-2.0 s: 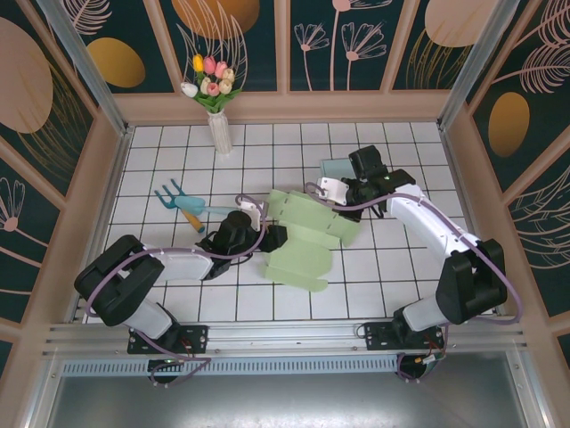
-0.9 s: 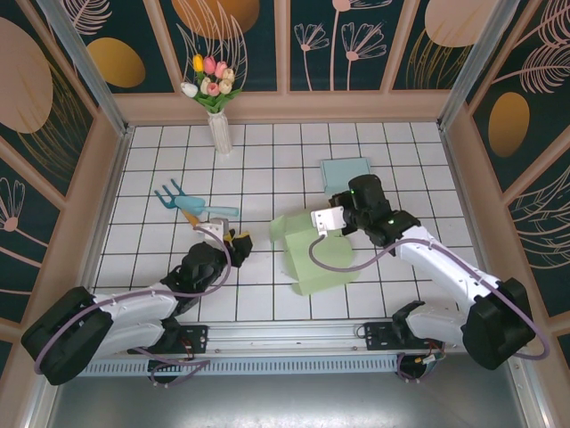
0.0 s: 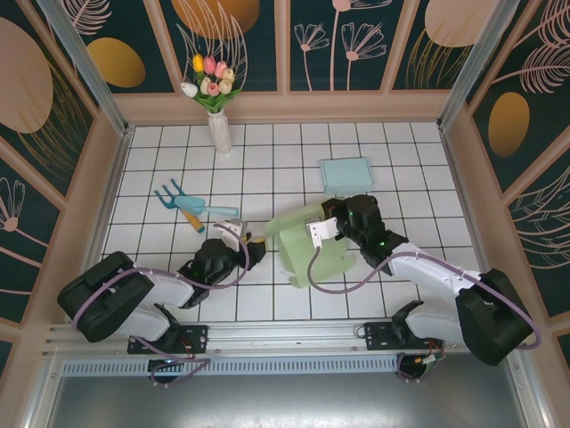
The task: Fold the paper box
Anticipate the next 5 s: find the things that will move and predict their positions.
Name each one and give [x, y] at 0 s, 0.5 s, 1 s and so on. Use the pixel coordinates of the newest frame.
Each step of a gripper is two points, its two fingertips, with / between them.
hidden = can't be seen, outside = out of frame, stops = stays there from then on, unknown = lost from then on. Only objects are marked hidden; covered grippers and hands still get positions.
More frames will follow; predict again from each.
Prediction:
green paper box: [310, 243] [308, 241] [306, 240] [306, 239] [307, 239] [307, 239] [307, 239] [300, 237] [293, 234] stops
robot's left gripper: [251, 234]/[265, 240] [246, 232]/[260, 237] [249, 234]/[263, 239] [254, 234]/[266, 238] [260, 227]/[270, 231] [268, 230]/[276, 233] [271, 226]/[280, 228] [264, 217]/[274, 217] [258, 213]/[261, 212] [251, 216]/[262, 215] [246, 219]/[265, 219]
robot's right gripper: [323, 205]/[323, 204] [317, 209]/[317, 208] [316, 207]/[316, 207] [316, 203]/[316, 202] [316, 203]/[316, 202] [315, 201]/[315, 201] [314, 202]/[314, 201] stops

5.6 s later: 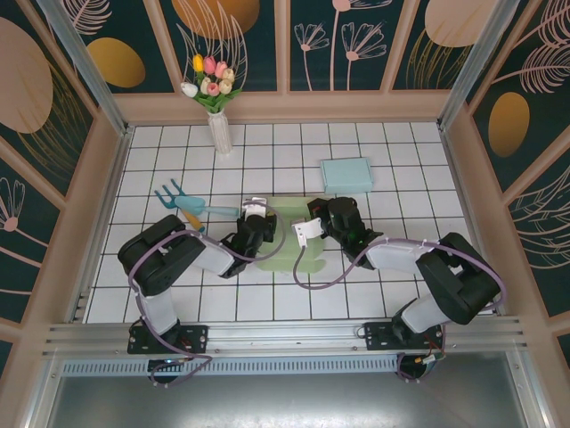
green paper box: [292, 234] [292, 232] [292, 231] [292, 230] [288, 230] [285, 227] stops
robot's left gripper: [256, 211]/[270, 213] [262, 204]/[264, 204] [251, 210]/[270, 211] [258, 212]/[272, 214] [261, 210]/[264, 211] [257, 206]/[261, 207] stops
robot's right gripper: [310, 205]/[310, 204] [308, 203]/[308, 203] [310, 203]/[310, 202] [309, 202]/[309, 201] [306, 209]/[306, 203] [300, 215]/[303, 202] [328, 186]/[343, 183] [306, 199]/[321, 201] [301, 198]/[317, 200] [293, 199]/[308, 200] [293, 201]/[305, 203]

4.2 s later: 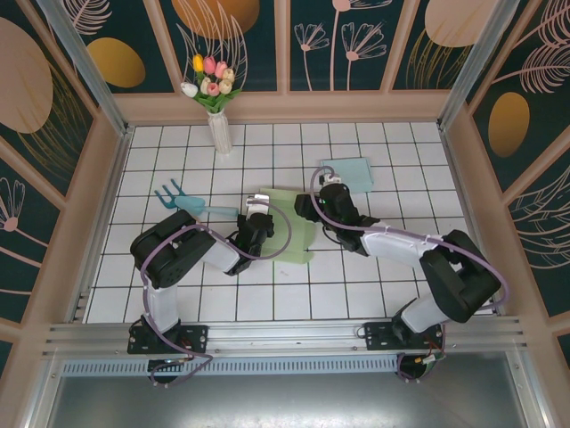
robot's right gripper: [300, 198]/[316, 200] [290, 196]/[304, 198] [297, 203]/[310, 205] [309, 209]/[324, 211] [312, 212]/[327, 213] [309, 214]/[324, 215] [303, 212]/[318, 213] [290, 211]/[304, 210] [285, 211]/[299, 210] [292, 212]/[307, 209] [309, 205]/[326, 203]

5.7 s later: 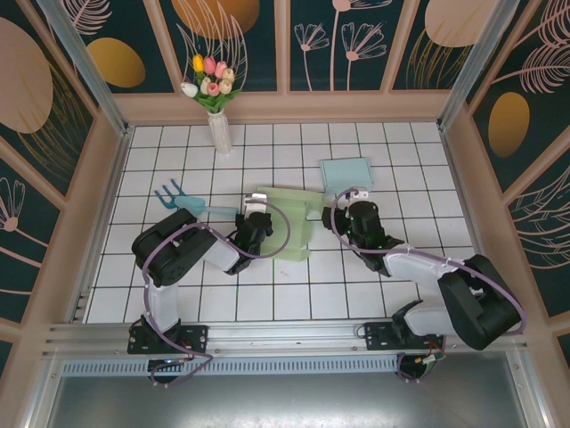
robot's right gripper: [328, 208]/[345, 209] [330, 205]/[347, 207] [321, 196]/[336, 198] [307, 203]/[323, 203] [312, 208]/[329, 207] [339, 203]/[357, 204] [332, 210]/[349, 210] [324, 207]/[341, 206] [315, 207]/[331, 204] [308, 211]/[323, 207] [302, 216]/[315, 210]

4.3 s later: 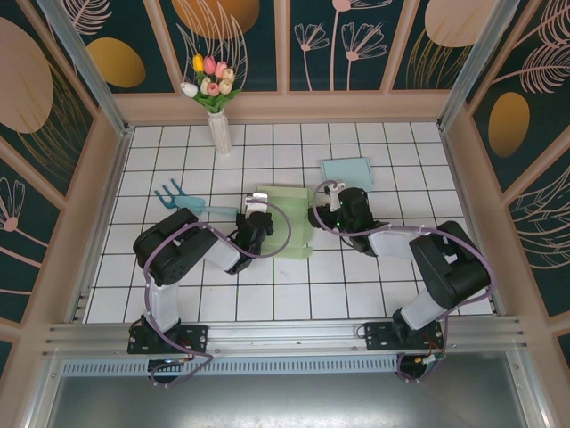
robot's right gripper: [311, 210]/[326, 206] [305, 213]/[317, 209] [307, 211]/[321, 205] [328, 210]/[344, 206] [318, 210]/[331, 204] [311, 212]/[320, 204] [305, 215]/[312, 208] [301, 210]/[309, 204] [297, 206]/[306, 200] [298, 199]/[308, 196] [306, 191]/[313, 191]

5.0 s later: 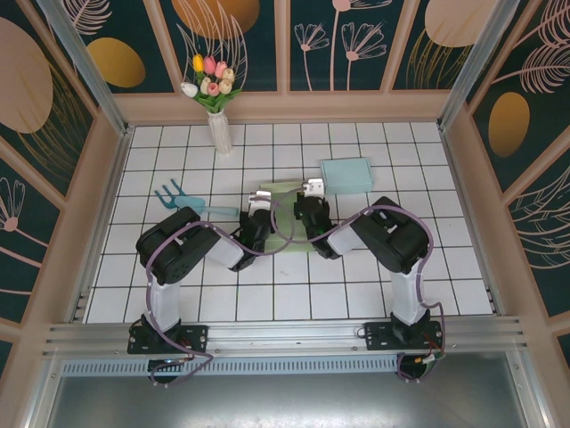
green paper box: [287, 217] [289, 216] [289, 216] [290, 212] [294, 203] [297, 195] [274, 215] [255, 234] [267, 231] stops
robot's left gripper: [258, 202]/[261, 203] [261, 201]/[264, 202] [259, 202]/[262, 202] [259, 202]/[262, 202] [259, 202]/[261, 202] [275, 174]/[276, 174] [264, 185]/[265, 188] [267, 207]/[266, 209] [285, 214]/[281, 219] [292, 208]/[284, 218] [282, 173]/[290, 184]
robot's right gripper: [305, 191]/[312, 191] [312, 190]/[315, 190] [302, 201]/[315, 200] [303, 205]/[319, 203] [330, 212]/[353, 210] [344, 223]/[368, 220] [362, 226]/[382, 221] [360, 229]/[380, 223] [359, 229]/[379, 224] [360, 229]/[381, 224] [363, 226]/[384, 223]

